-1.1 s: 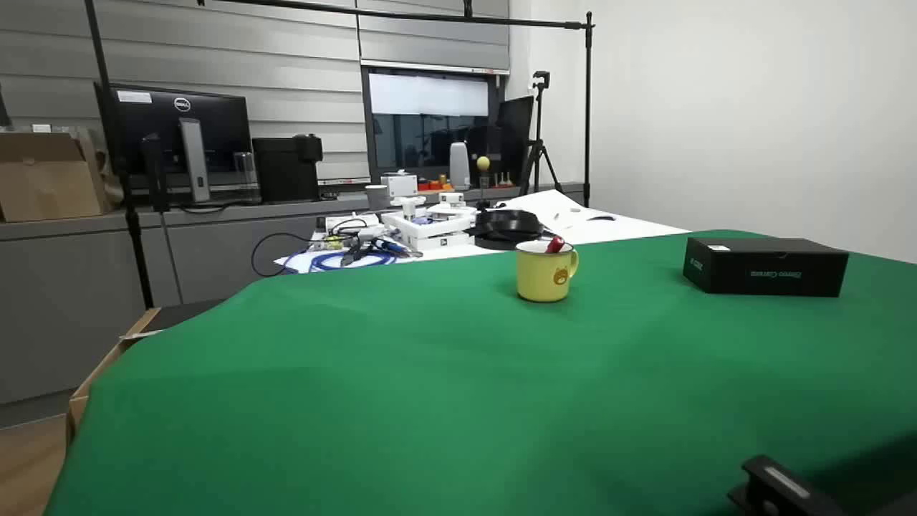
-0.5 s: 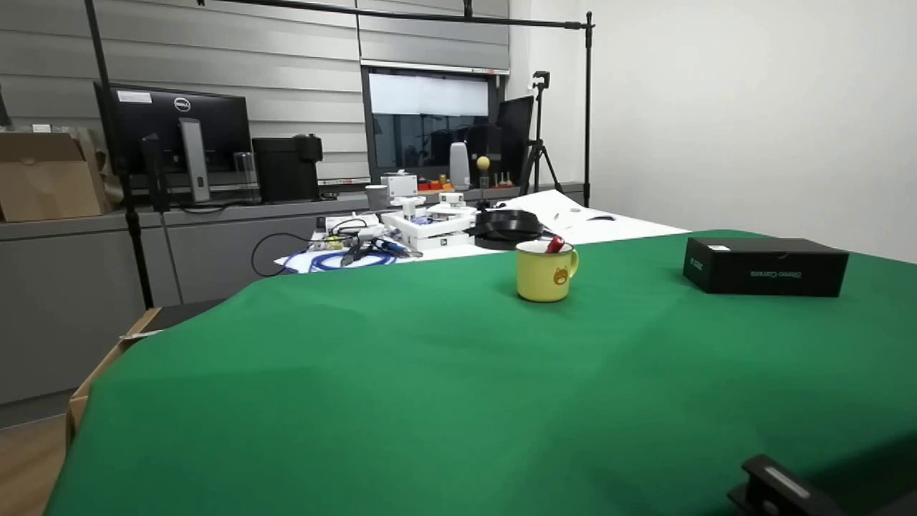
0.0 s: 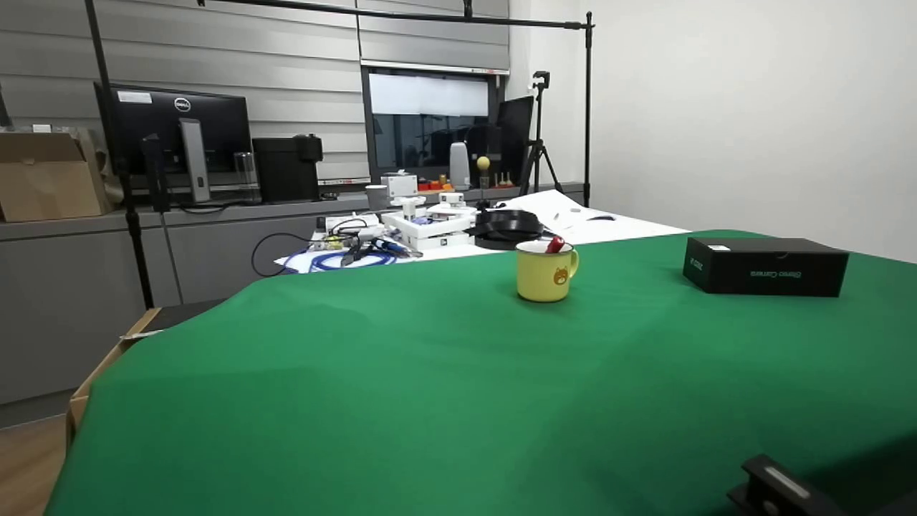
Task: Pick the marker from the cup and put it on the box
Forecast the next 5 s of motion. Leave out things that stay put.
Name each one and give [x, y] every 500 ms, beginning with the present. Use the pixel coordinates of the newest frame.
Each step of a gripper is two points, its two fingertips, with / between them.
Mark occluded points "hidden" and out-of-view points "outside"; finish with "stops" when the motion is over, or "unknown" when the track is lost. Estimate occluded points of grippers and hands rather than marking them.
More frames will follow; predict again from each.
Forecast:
red-capped gray marker: [543, 264] [543, 264] [543, 264] [543, 264] [543, 264] [543, 264] [543, 264] [543, 264] [542, 256] [537, 228] [532, 201]
gripper: outside [717, 37]/[646, 18] [643, 88]/[584, 70] [628, 95]/[572, 78] [619, 119]/[563, 102] [603, 192]/[549, 178] [589, 231]/[535, 212] [584, 246]/[536, 229] [568, 249]/[547, 241] [564, 234]/[551, 229] [550, 181]/[538, 176]

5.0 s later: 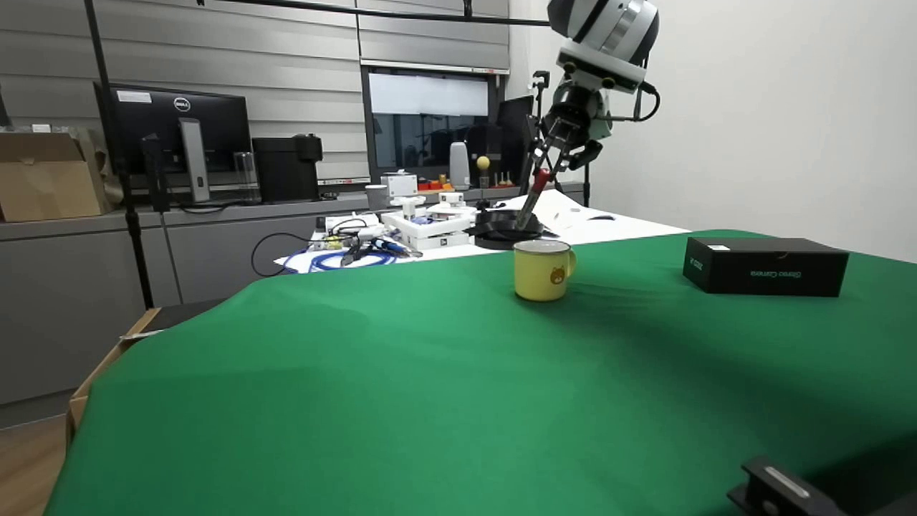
red-capped gray marker: [532, 201] [555, 182] [608, 181] [663, 182] [678, 183] [695, 195] [714, 209] [732, 223] [750, 231] [758, 237] [759, 238]
gripper: [550, 181]/[538, 176] [568, 165]/[556, 162] [615, 170]/[603, 169] [665, 176]/[653, 176] [679, 177]/[667, 178] [673, 180]/[662, 179] [689, 198]/[679, 197] [716, 223]/[706, 221] [731, 232]/[721, 230] [735, 237]/[726, 235] [735, 239]/[723, 237]

